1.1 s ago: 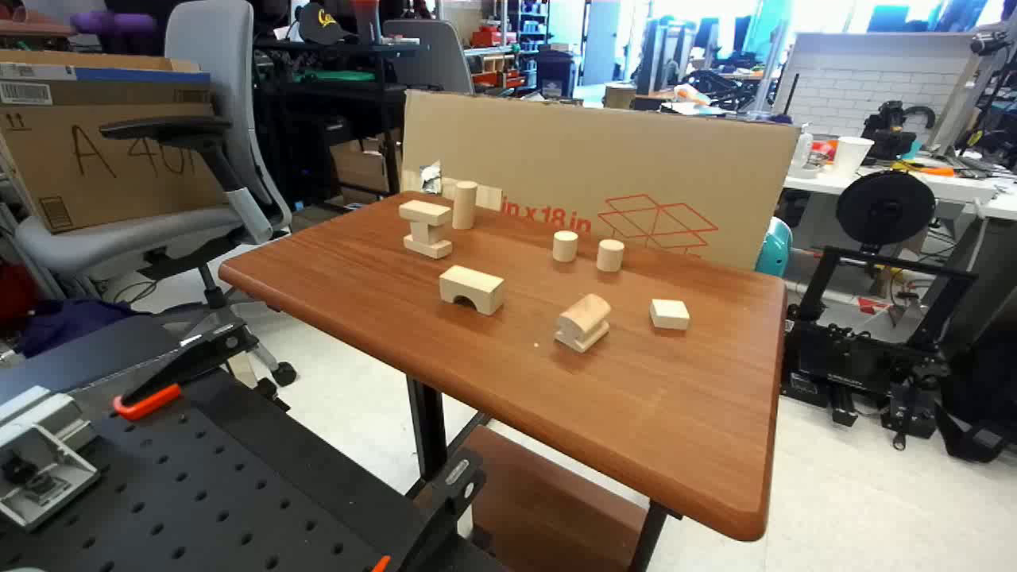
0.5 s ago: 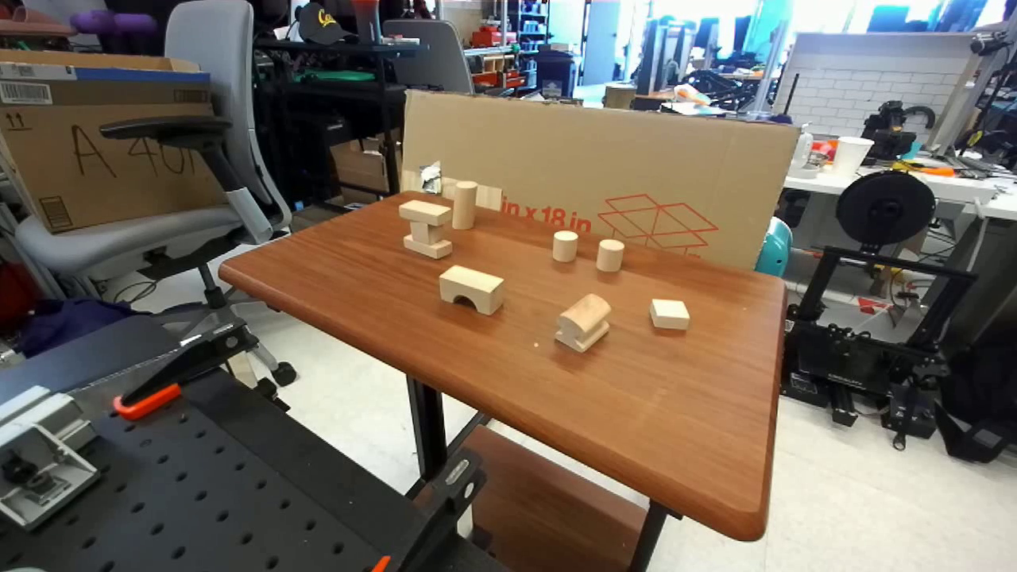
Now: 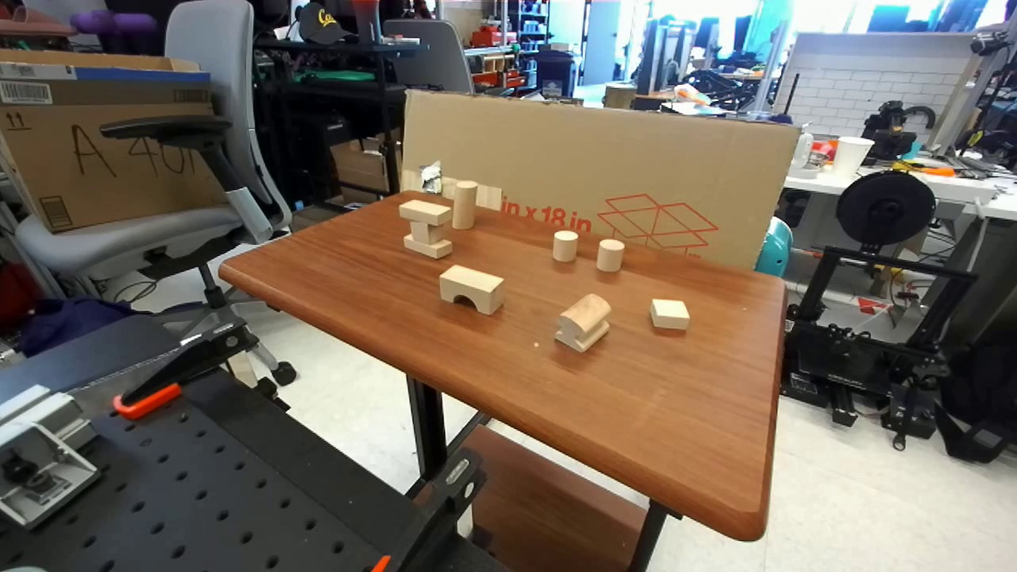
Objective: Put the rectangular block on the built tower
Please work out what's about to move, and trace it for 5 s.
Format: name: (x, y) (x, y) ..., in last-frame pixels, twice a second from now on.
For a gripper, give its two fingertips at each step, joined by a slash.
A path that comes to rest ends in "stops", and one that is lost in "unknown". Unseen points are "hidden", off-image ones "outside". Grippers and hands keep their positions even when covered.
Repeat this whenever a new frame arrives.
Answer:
wooden arch block: (472, 289) (472, 289) (472, 289) (472, 289) (472, 289) (472, 289) (472, 289) (471, 280) (464, 234) (457, 187) (433, 145)
gripper: outside (400, 52)/(322, 60) (447, 141)/(371, 134) (476, 195)/(401, 182) (506, 240)/(429, 222) (508, 270)/(433, 250) (507, 290)/(436, 269) (503, 296)/(434, 277) (497, 285)/(450, 272) (487, 200)/(440, 191) (455, 143)/(411, 137)

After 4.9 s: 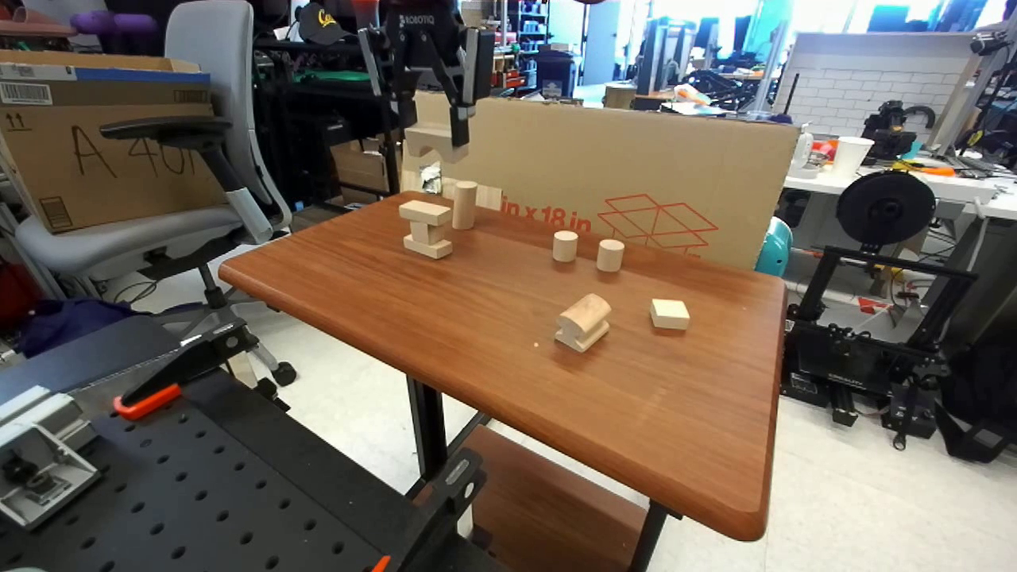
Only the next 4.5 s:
wooden arch block: (435, 143) (418, 155) (415, 167) (422, 178) (418, 187) (418, 188) (423, 189) stops
gripper: (458, 144)/(413, 138) (440, 157)/(397, 151) (436, 168)/(395, 162) (445, 178)/(407, 171) (437, 190)/(400, 183) (436, 188)/(400, 181) (441, 193)/(405, 186) (445, 194)/(404, 187) (448, 176)/(396, 168) (437, 97)/(379, 93)

